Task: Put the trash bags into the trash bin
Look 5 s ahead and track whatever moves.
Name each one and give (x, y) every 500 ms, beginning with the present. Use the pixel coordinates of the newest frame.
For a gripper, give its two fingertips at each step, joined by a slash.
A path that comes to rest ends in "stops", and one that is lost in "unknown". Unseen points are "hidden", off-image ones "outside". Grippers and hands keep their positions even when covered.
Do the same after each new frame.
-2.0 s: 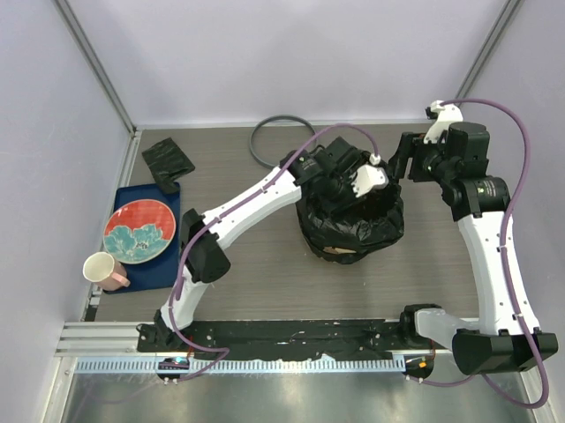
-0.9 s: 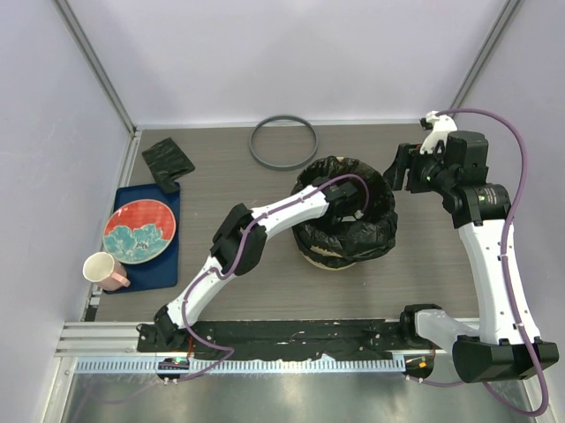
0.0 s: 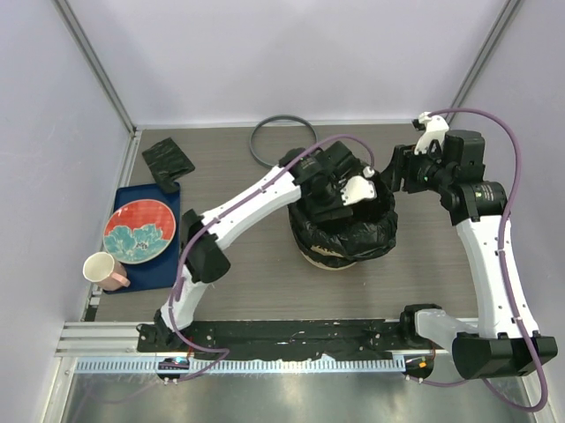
beige trash bin: (341, 215) (341, 215) (341, 215) (341, 215) (341, 215) (342, 216) (344, 219) (346, 221) (347, 219) (330, 210) (319, 208)
black trash bag liner: (343, 211) (342, 211) (342, 211) (342, 210) (342, 210) (343, 213) (344, 216) (346, 218) (348, 217) (332, 207) (321, 205)
grey bin rim ring: (283, 142) (283, 142) (283, 142) (283, 142) (283, 142) (283, 142) (283, 142) (283, 143) (257, 161) (232, 141) (244, 96)
robot's left gripper: (319, 203)/(323, 223) (312, 145)/(317, 157) (335, 150)/(337, 167) (344, 158)/(344, 162) (340, 146)/(340, 147) (338, 161)/(338, 161) (295, 138)/(308, 146) (269, 159)/(279, 172) (267, 187)/(267, 188) (246, 176)/(246, 177) (245, 140)/(245, 141)
robot's right gripper: (381, 176)/(401, 173) (372, 182)/(389, 177) (370, 183)/(386, 179) (369, 184)/(382, 181) (368, 185)/(383, 180) (367, 181)/(383, 170) (366, 178)/(382, 167) (367, 177)/(382, 167) (367, 178)/(375, 173) (344, 168)/(346, 167) (324, 160)/(338, 144)

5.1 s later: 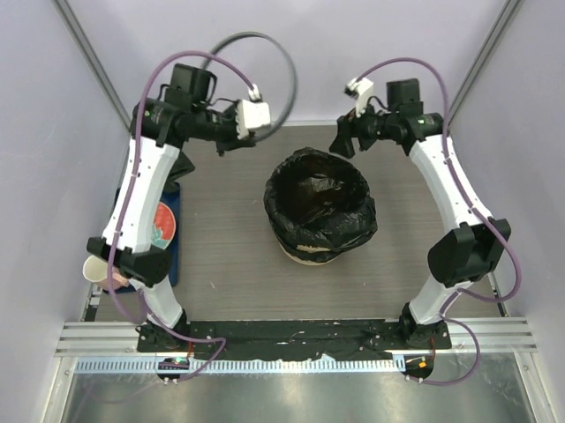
grey bin rim ring: (248, 88) (288, 117) (310, 141) (331, 165) (334, 163) (328, 174) (321, 188) (319, 193) stops
robot's left gripper: (258, 143)/(258, 145) (311, 209)/(311, 210) (313, 214)/(312, 216) (311, 215)/(311, 216) (314, 212)/(313, 214) (287, 147)/(292, 178) (278, 146)/(287, 166) (271, 165)/(281, 181) (270, 176)/(278, 189) (267, 179)/(277, 194) (262, 152)/(272, 172)
robot's right gripper: (331, 149)/(347, 135) (403, 130)/(430, 126) (369, 117)/(392, 107) (360, 134)/(368, 128) (369, 131)/(370, 130) (364, 140)/(366, 139) (353, 163)/(355, 162) (351, 165)/(353, 164) (350, 166)/(352, 165) (343, 174)/(355, 166) (351, 159)/(369, 141)

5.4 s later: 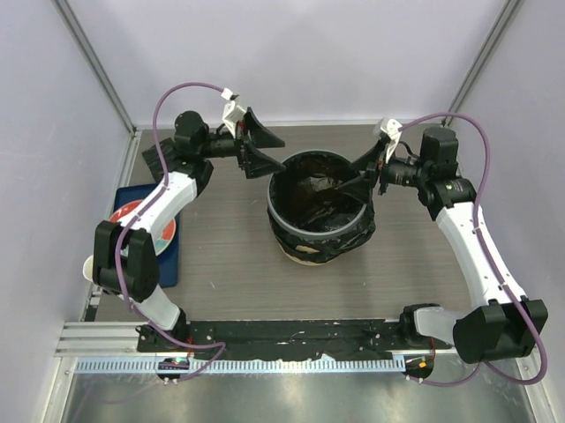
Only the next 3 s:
robot's left gripper: (285, 145)/(285, 167) (287, 158)/(285, 178) (279, 161)/(280, 187) (285, 162)/(290, 190) (301, 186)/(305, 214) (296, 172)/(303, 201) (232, 101)/(256, 117)
robot's right gripper: (339, 187)/(349, 165) (337, 195)/(345, 173) (336, 196)/(344, 172) (341, 196)/(350, 170) (340, 220)/(347, 194) (340, 211)/(349, 185) (364, 133)/(388, 119)

